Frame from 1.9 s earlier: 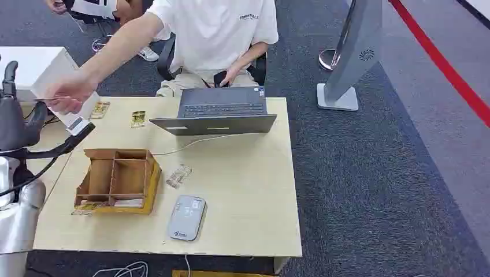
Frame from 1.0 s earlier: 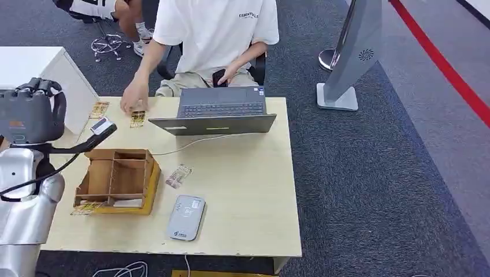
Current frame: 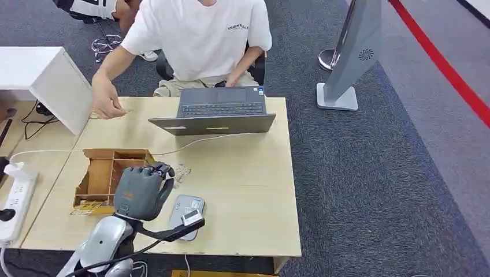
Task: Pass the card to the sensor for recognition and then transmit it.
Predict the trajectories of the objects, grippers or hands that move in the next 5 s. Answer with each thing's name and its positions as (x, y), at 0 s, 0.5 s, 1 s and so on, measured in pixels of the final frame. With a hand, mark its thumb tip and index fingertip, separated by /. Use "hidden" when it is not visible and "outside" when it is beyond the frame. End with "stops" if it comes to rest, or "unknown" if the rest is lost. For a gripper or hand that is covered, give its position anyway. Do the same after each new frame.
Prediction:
white card: (170, 175) (171, 192) (173, 209) (159, 179) (141, 137) (131, 116) (129, 105) (148, 112) stops
yellow and green card: (122, 112) (119, 156) (116, 199) (118, 207) stops
robot hand: (171, 179)/(170, 170) (170, 195)/(170, 186) (170, 212)/(170, 202) (157, 182)/(156, 173) (142, 141)/(140, 132) (126, 120)/(118, 92) (116, 116)/(100, 70) (129, 171)/(103, 128) (119, 244)/(98, 204) (103, 254)/(95, 220) (86, 258)/(82, 223)
human hand on the left: (122, 109)/(121, 115) (116, 149)/(116, 158) (111, 189)/(111, 202) (117, 155)/(123, 164) (127, 102)/(141, 105) (128, 94)/(134, 100) (132, 99)/(127, 108) (152, 100)/(144, 108) (169, 71)/(162, 81) (172, 57)/(162, 65) (186, 48)/(184, 59)
human hand on the right: (227, 86)/(232, 87) (225, 86)/(231, 88) (224, 86)/(230, 88) (227, 85)/(232, 88) (231, 84)/(235, 88) (231, 83)/(235, 88) (230, 82)/(234, 87) (231, 78)/(236, 82) (243, 55)/(252, 60) (251, 52)/(256, 57) (245, 44)/(248, 51)

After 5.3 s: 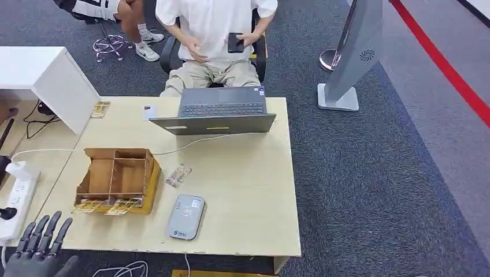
robot hand: (76, 258)/(70, 219) (93, 244)/(87, 205) (111, 229)/(104, 191) (117, 223)/(111, 185) (116, 221)/(110, 185) (111, 211)/(108, 198) (113, 201)/(112, 194) (118, 192)/(118, 185) (131, 199)/(128, 177) (146, 211)/(137, 171) (141, 226)/(132, 186)
human hand on the left: (199, 45)/(207, 60) (194, 54)/(197, 65) (189, 64)/(188, 71) (188, 69)/(183, 73) (190, 69)/(184, 73) stops

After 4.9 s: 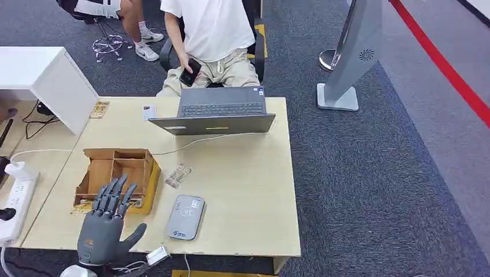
yellow and green card: (121, 207) (121, 207) (121, 207) (121, 207) (121, 207) (121, 206) (120, 205) (120, 237) stops
robot hand: (144, 225)/(135, 184) (131, 229)/(122, 191) (108, 228)/(103, 192) (101, 222)/(97, 184) (115, 216)/(112, 179) (123, 212)/(121, 186) (125, 208)/(125, 201) (127, 205)/(127, 198) (129, 211)/(122, 175) (113, 213)/(107, 176) (97, 214)/(91, 176)
human hand on the left: (191, 72)/(185, 75) (191, 73)/(185, 76) (192, 73)/(186, 77) (193, 74)/(187, 77) (193, 74)/(187, 77) (193, 74)/(187, 77) (194, 74)/(188, 77) (194, 74)/(188, 77) (194, 75)/(188, 78) (198, 78)/(190, 82) (201, 81)/(192, 86)

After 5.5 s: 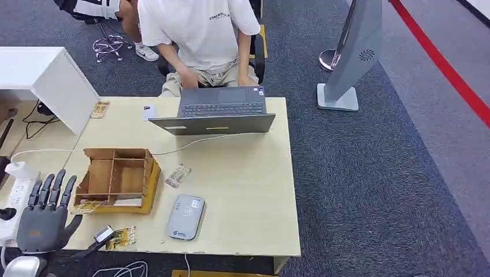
yellow patterned card: (87, 207) (87, 206) (87, 205) (87, 204) (115, 186) (146, 137) (117, 88) hidden hidden hidden hidden
cardboard box with dividers: (117, 181) (117, 181) (117, 180) (116, 180) (127, 169) (128, 167) (128, 167) (126, 169) (116, 181) (113, 187) (114, 187)
robot hand: (80, 216)/(75, 177) (83, 213)/(79, 184) (86, 210)/(83, 192) (88, 207)/(87, 199) (117, 188)/(116, 179) (145, 142)/(144, 132) (117, 95)/(108, 74) (99, 87)/(99, 66) outside outside outside
human hand on the left: (204, 83)/(194, 90) (201, 84)/(193, 90) (199, 85)/(191, 91) (197, 86)/(189, 92) (197, 87)/(190, 92) (192, 87)/(183, 94) (192, 87)/(183, 94) (191, 87)/(181, 94) (188, 88)/(179, 95) outside outside
human hand on the right: (239, 86)/(246, 90) (238, 87)/(245, 90) (238, 87)/(245, 90) (237, 87)/(244, 90) (168, 85)/(168, 92) (124, 86)/(136, 107) (108, 73)/(111, 87) (115, 111)/(109, 118) (110, 144)/(109, 156) (125, 149)/(128, 159) (144, 151)/(149, 161)

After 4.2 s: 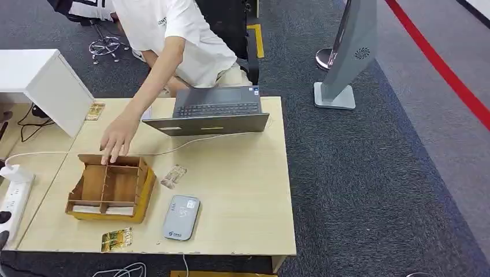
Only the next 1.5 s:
pale printed card: (174, 177) (178, 176) (171, 172) (165, 168)
human hand on the right: (102, 148)/(103, 163) (141, 149)/(144, 157) (145, 153)/(153, 164) (150, 156)/(162, 171)

